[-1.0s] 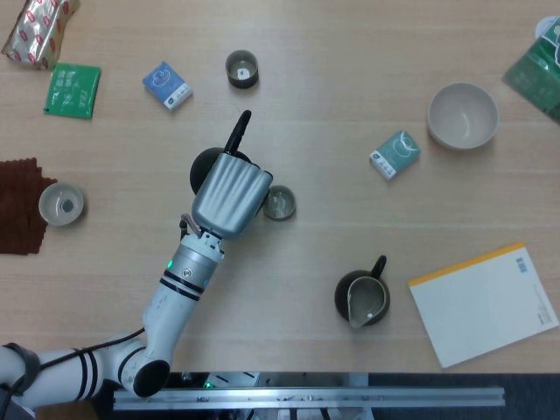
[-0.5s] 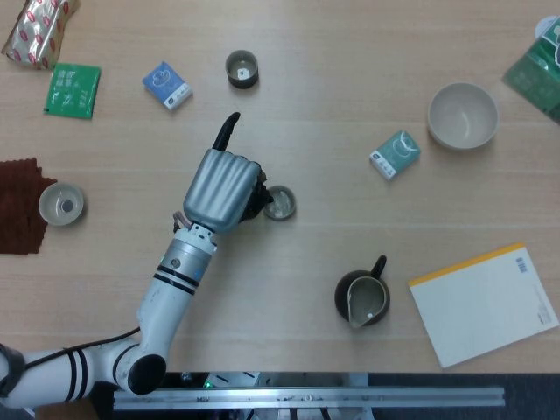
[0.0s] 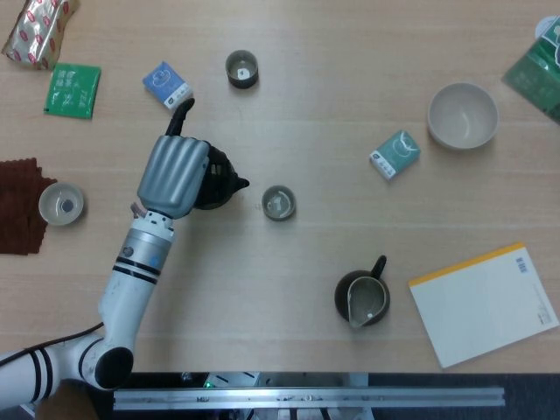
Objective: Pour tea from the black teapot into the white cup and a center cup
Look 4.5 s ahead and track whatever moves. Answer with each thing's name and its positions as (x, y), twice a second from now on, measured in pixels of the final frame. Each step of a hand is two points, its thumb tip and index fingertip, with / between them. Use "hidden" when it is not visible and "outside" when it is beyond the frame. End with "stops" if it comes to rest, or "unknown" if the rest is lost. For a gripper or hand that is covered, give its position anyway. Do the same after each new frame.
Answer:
black teapot: (207, 179) (180, 186) (166, 189) (161, 191) (157, 193) stops
five-fingered robot hand: (216, 169)/(214, 178) (184, 175)/(181, 184) (166, 178)/(163, 187) (159, 179)/(157, 188) (154, 182)/(155, 187) (152, 189)/(161, 179) (157, 203)/(168, 146) (98, 188)/(103, 142) (46, 219)/(46, 174) (38, 242)/(36, 196)

